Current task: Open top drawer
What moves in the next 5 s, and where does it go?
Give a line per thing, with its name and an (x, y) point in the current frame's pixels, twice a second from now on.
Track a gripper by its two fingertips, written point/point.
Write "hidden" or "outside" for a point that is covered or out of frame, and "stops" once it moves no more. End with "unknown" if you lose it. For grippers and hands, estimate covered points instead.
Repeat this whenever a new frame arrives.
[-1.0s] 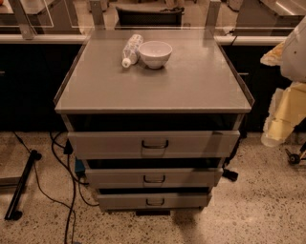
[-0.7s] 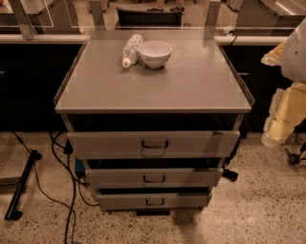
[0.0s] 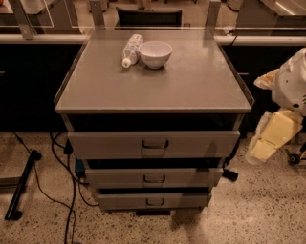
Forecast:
robot gripper: (255, 83)/(252, 160) (248, 97)/(239, 170) (243, 106)/(231, 175) (233, 112)/(227, 183) (223, 120)/(220, 189) (215, 127)/(214, 191) (212, 132)/(210, 193) (212, 131)/(210, 190) (211, 129)/(208, 187) (209, 126)/(206, 183) (207, 124)/(204, 178)

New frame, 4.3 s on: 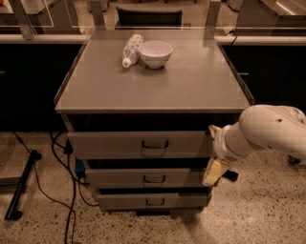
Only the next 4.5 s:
gray top drawer: (153, 143) (153, 143) (153, 143) (153, 143) (153, 143) (153, 143) (153, 143) (153, 145) (153, 150) (153, 159)
robot gripper: (209, 126)/(206, 184) (208, 125)/(205, 180) (206, 123)/(203, 175) (204, 121)/(201, 171) (202, 122)/(201, 170) (203, 124)/(204, 171) (205, 126)/(208, 174) (206, 130)/(212, 177) (207, 136)/(217, 182) (213, 146)/(227, 189)

